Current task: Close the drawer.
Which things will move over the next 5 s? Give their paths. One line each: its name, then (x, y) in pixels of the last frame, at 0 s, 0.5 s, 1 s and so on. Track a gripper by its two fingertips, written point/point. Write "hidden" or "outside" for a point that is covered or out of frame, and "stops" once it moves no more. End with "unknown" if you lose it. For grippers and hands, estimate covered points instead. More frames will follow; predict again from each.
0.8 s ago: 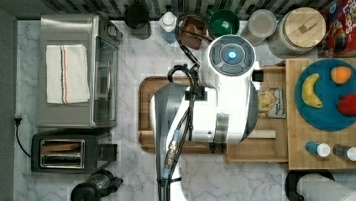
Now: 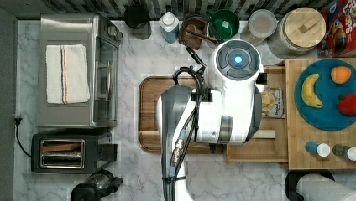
wooden drawer with black handle: (257, 114) (257, 114) (257, 114) (257, 114) (257, 114) (257, 114) (259, 114) (267, 114) (283, 114) (309, 114) (317, 114)
bag of chips: (260, 103) (260, 103) (260, 103) (260, 103) (260, 103) (260, 103) (262, 103) (270, 103) (286, 103) hidden hidden
stick of butter: (260, 134) (260, 134) (260, 134) (260, 134) (260, 134) (260, 134) (262, 134) (269, 134) (285, 134) hidden hidden
gripper: (218, 92)/(212, 86) (218, 105)/(197, 92) (201, 109)/(179, 100) (190, 106)/(183, 104) (190, 100)/(185, 99) (198, 109)/(194, 108) (210, 117)/(205, 117) (219, 114)/(214, 115) (235, 110)/(231, 111) (264, 110)/(260, 110) (270, 110)/(266, 111)

